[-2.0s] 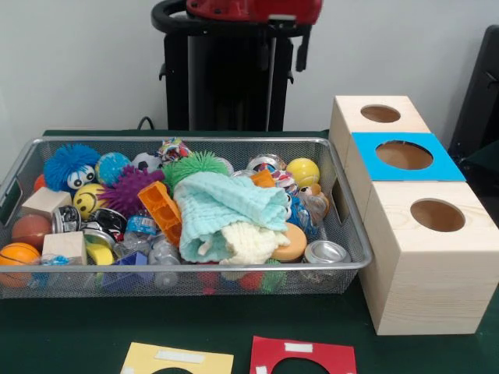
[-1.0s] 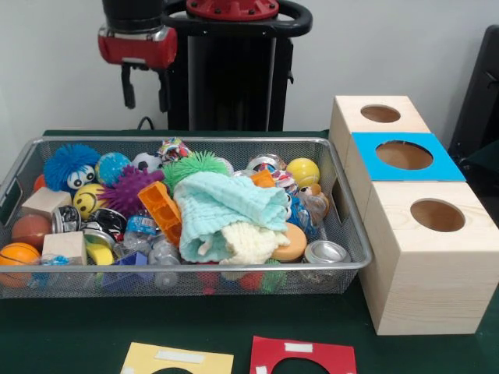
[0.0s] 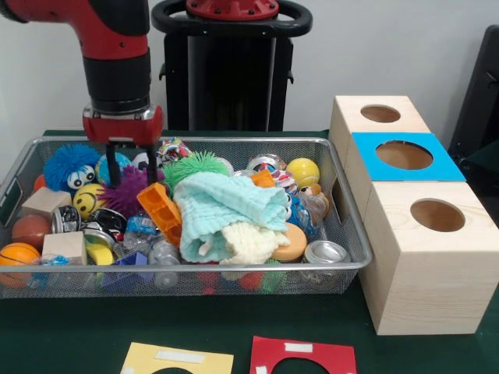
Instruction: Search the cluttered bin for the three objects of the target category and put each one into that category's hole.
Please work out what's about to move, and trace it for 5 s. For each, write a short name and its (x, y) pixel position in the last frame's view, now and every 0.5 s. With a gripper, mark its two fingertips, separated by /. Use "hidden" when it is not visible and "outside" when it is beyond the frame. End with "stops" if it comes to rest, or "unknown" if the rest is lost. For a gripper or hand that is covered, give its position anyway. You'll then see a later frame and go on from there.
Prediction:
long orange toy brick: (163, 214) (171, 211) (172, 212) (178, 212) (196, 212) (184, 212) (171, 212) (171, 212) (183, 213) (182, 214) (179, 216)
mint green cloth: (228, 213) (232, 213) (232, 213) (234, 213) (240, 210) (238, 210) stops
gripper: (147, 185)/(120, 184) (124, 218)/(97, 217) (122, 225)/(94, 224) (139, 217)/(109, 215) (174, 212)/(143, 209) (163, 233)/(134, 230) (130, 231)/(102, 227) (132, 232)/(104, 228) (147, 232)/(118, 228) (149, 234)/(120, 229) (141, 239)/(113, 234)

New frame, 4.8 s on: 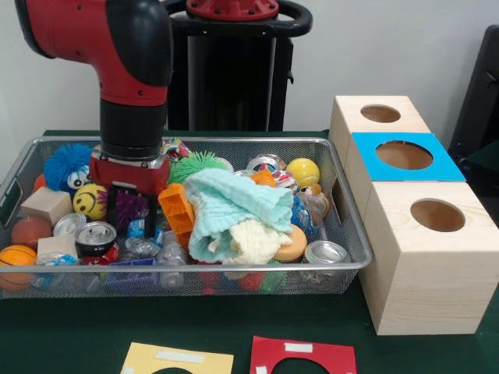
clear plastic bottle with blue label: (143, 234) (143, 233) (151, 233) (155, 233) (152, 234) (149, 235) (147, 238) (147, 238) (148, 238) (159, 229) (173, 208)
long orange toy brick: (179, 215) (181, 217) (193, 218) (200, 218) (196, 217) (194, 217) (195, 216) (196, 216) (196, 216) (208, 207) (205, 215)
mint green cloth: (236, 212) (238, 213) (242, 213) (245, 213) (243, 213) (243, 213) (243, 211) (243, 211) (243, 211) (253, 205) (254, 207)
gripper: (143, 236)/(115, 231) (144, 242)/(116, 237) (158, 247)/(132, 242) (169, 253)/(144, 247) (163, 255)/(138, 249) (156, 260)/(131, 252) (152, 267)/(126, 259) (153, 269)/(127, 262) (154, 269)/(130, 262) (162, 260)/(139, 253) (176, 226)/(153, 220)

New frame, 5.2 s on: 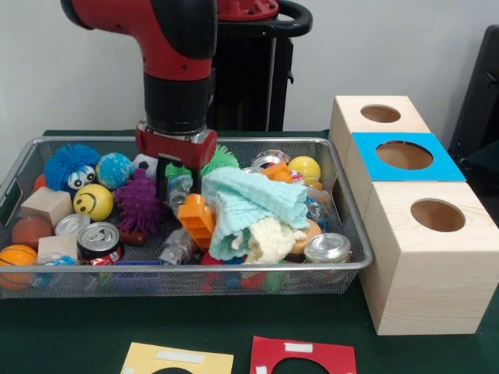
clear plastic bottle with blue label: (179, 196) (180, 185) (179, 161) (191, 122) (205, 100) (219, 100) (261, 131) (282, 141) (308, 111) (328, 93) (365, 89)
long orange toy brick: (198, 223) (168, 245) stops
gripper: (183, 213)/(160, 207) (191, 176)/(169, 171) (184, 153)/(165, 148) (196, 106)/(178, 100) (205, 77)/(189, 72) (217, 75)/(200, 71) (262, 103)/(245, 99) (288, 115)/(272, 111) (311, 90)/(295, 85) (331, 70)/(315, 64) (362, 62)/(345, 57)

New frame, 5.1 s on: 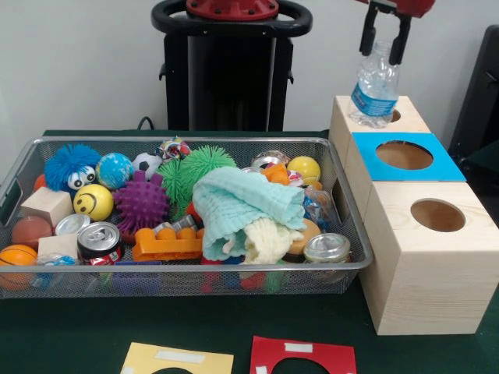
clear plastic bottle with blue label: (376, 87) (405, 87) (419, 105) (413, 125) (408, 132) (408, 136) (405, 146) (402, 156) (402, 167) hidden hidden
gripper: (389, 60)/(372, 55) (418, 64)/(401, 59) (426, 86)/(410, 81) (418, 102)/(403, 96) (415, 108)/(401, 102) (413, 114)/(399, 108) (409, 127)/(395, 121) (405, 131)/(391, 126) (411, 135)/(384, 124) (411, 134)/(384, 122) (411, 102)/(383, 90)

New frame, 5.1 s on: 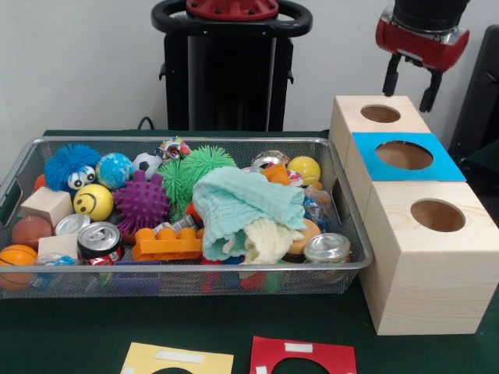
gripper: (413, 108)/(386, 96) (373, 81)/(345, 69) (246, 88)/(222, 74) (157, 98)/(136, 85) (221, 78)/(198, 69) (262, 74)/(238, 66) (270, 96)/(246, 87) (275, 131)/(252, 122) (284, 148)/(261, 139) (276, 163)/(253, 153) (266, 180)/(243, 169)

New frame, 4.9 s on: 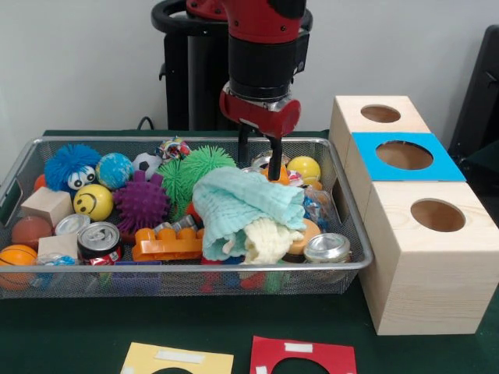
gripper: (266, 176)/(243, 166) (270, 182)/(246, 172) (240, 113)/(218, 103) (190, 69)/(173, 60) (175, 114)/(155, 107) (237, 126)/(212, 123) (281, 105)/(254, 106) (297, 105)/(270, 108) (293, 111)/(267, 115) (246, 97)/(219, 100) (219, 91)/(191, 94)

